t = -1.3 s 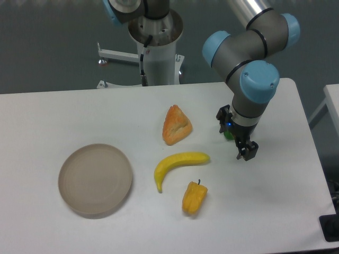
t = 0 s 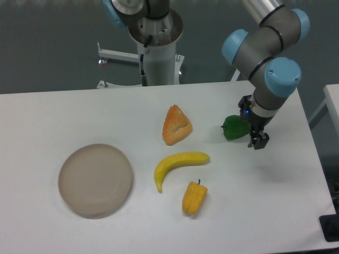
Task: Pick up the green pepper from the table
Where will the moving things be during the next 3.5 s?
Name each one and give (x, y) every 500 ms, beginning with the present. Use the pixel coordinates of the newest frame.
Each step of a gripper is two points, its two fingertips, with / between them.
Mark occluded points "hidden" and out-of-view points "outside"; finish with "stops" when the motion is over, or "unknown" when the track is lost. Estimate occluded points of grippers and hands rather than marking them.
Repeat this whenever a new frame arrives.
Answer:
green pepper: (236, 128) (236, 128) (236, 128) (237, 128) (242, 129) (234, 134) (221, 143) (216, 149)
gripper: (250, 146)/(241, 121) (253, 137)/(246, 114) (242, 136)/(236, 113) (238, 136)/(234, 121) (248, 133)/(245, 126) (237, 137)/(232, 129) (223, 149)/(218, 141) (220, 152)/(215, 143)

